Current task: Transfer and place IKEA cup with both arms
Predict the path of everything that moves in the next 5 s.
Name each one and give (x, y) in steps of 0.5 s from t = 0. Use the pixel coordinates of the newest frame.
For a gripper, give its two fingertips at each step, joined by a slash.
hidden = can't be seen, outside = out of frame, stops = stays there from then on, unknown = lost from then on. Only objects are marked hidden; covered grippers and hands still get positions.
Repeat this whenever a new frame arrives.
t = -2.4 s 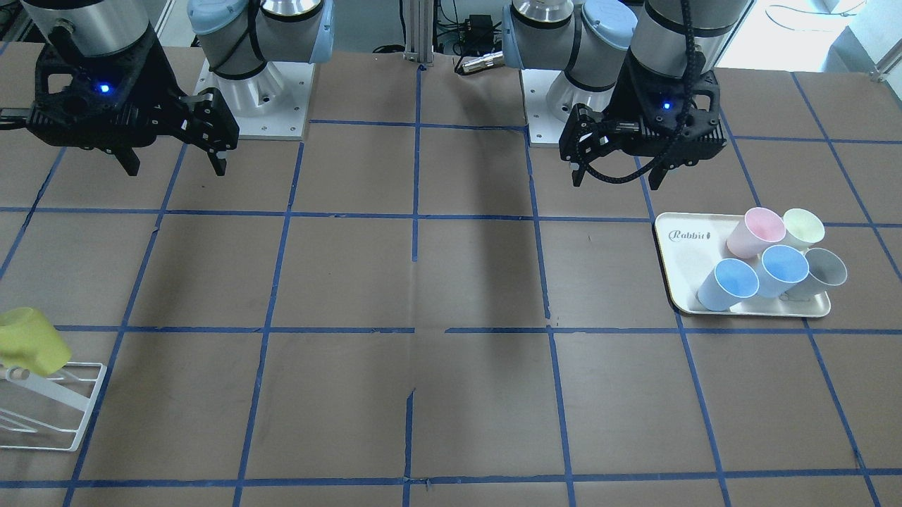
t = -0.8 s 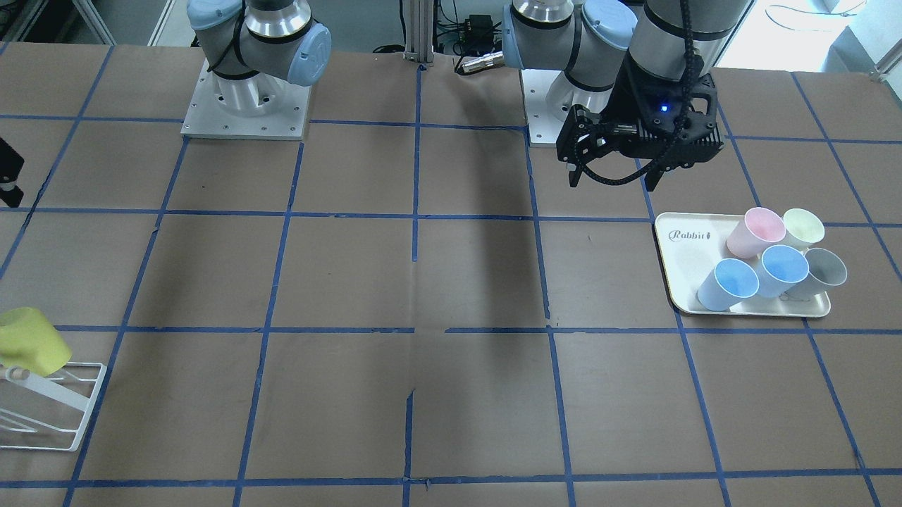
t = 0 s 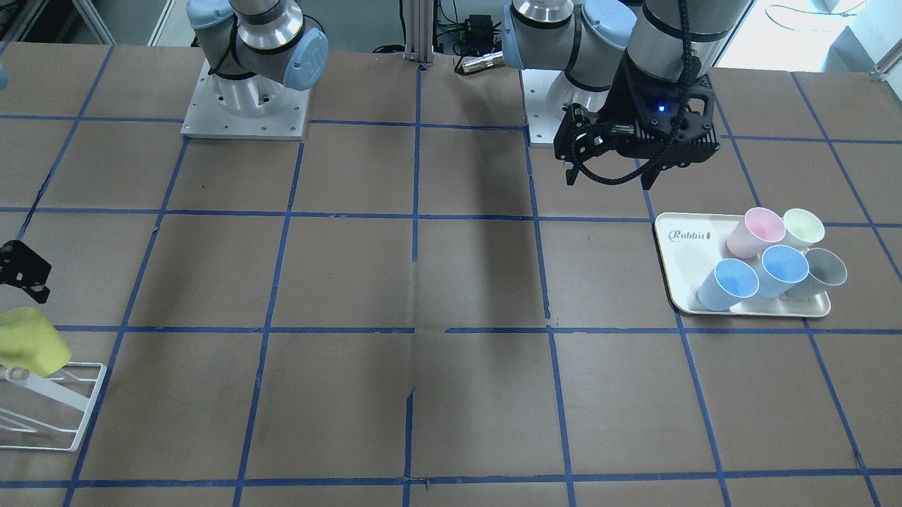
yellow cup: (28, 341) (28, 341) (28, 341) (28, 341) (28, 341) (30, 343) (25, 341) (16, 336) (10, 315) (38, 279) (68, 244)
robot's left gripper: (641, 186)/(572, 182) (640, 183)/(571, 179) (639, 184)/(571, 179) (639, 184)/(571, 179) (640, 184)/(571, 180) (639, 185)/(571, 181) (640, 186)/(572, 181) (640, 185)/(571, 180) (635, 180)/(566, 173) (622, 171)/(553, 160) (606, 168)/(539, 152)
robot's right gripper: (46, 297)/outside (57, 303)/outside (61, 310)/outside (61, 314)/outside (60, 315)/(2, 322) (55, 318)/(9, 323) (48, 317)/(3, 322) (40, 311)/outside (33, 287)/outside (22, 248)/outside (56, 209)/(6, 217)

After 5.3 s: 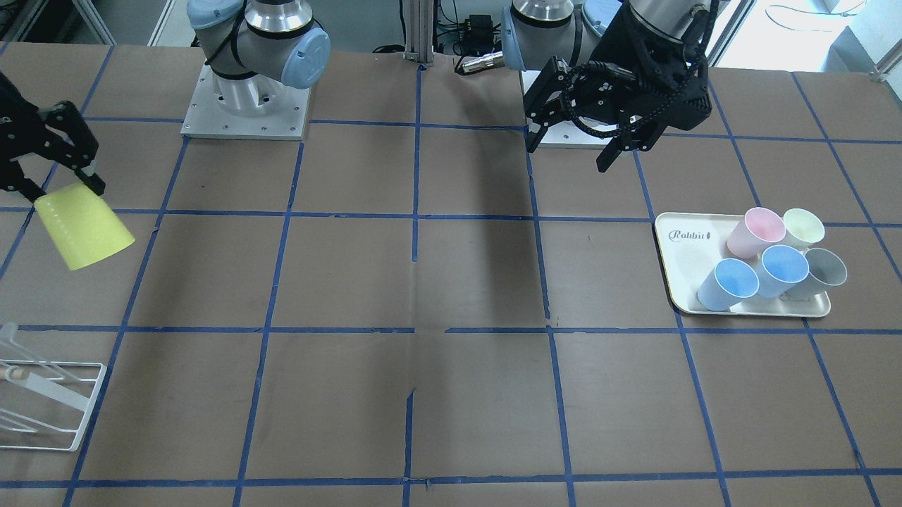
yellow cup: (83, 225) (187, 169) (291, 112) (353, 66) (370, 58) (372, 68) (373, 62) (374, 57) (373, 53) (363, 52) (397, 80)
robot's left gripper: (596, 167)/(532, 150) (565, 158)/(515, 129) (493, 153)/(470, 111) (431, 124)/(411, 73) (407, 104)/(385, 51) (399, 86)/(377, 35) (394, 85)/(375, 37) (378, 74)/(359, 26) (365, 56)/(352, 22) (356, 40)/(354, 34) (365, 44)/(364, 41)
robot's right gripper: (106, 189)/(62, 205) (207, 128)/(176, 158) (293, 67)/(269, 107) (352, 19)/(329, 63) (367, 4)/(344, 51) (362, 27)/(337, 73) (361, 23)/(337, 70) (365, 16)/(341, 63) (366, 13)/(341, 59) (366, 2)/(336, 59) outside/(327, 63)

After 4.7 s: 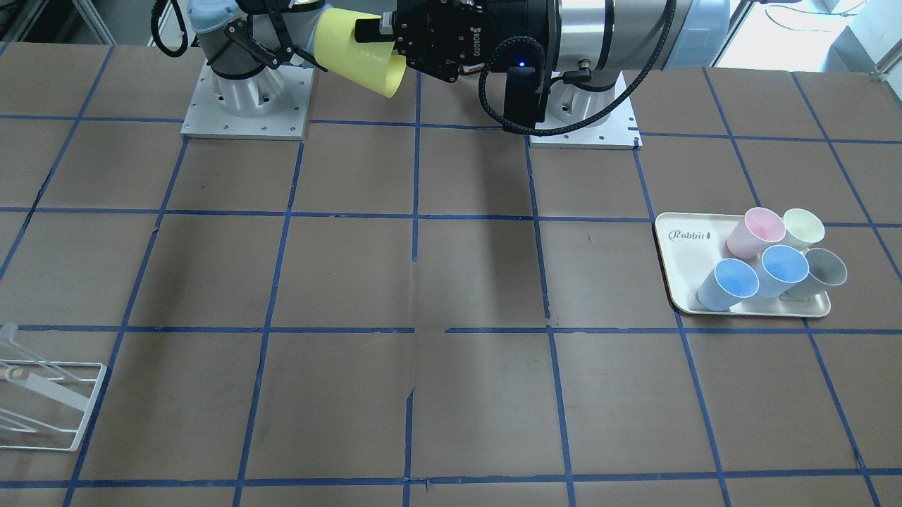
yellow cup: (359, 52) (424, 100) (490, 146) (580, 164) (669, 182) (716, 196) (720, 205) (712, 213) (705, 221) stops
robot's left gripper: (357, 38)/(355, 33) (385, 68)/(384, 65) (479, 141)/(477, 139) (587, 178)/(585, 177) (671, 184)/(669, 183) (698, 192)/(695, 191) (704, 204)/(702, 204) (693, 215)/(691, 214) (689, 224)/(687, 224) (703, 230)/(682, 226) (731, 219)/(687, 209)
robot's right gripper: outside/(328, 61) outside/(322, 67) (324, 54)/(273, 98) (251, 143)/(188, 152) (216, 201)/(143, 198) (236, 201)/(164, 198) stops

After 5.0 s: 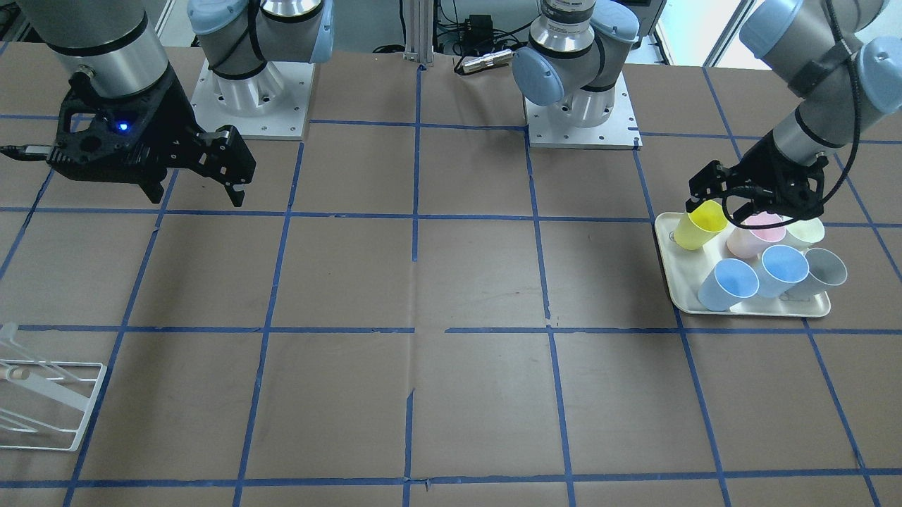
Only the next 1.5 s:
robot's left gripper: (730, 220)/(687, 210) (694, 194)/(637, 185) (633, 166)/(565, 161) (641, 179)/(572, 175)

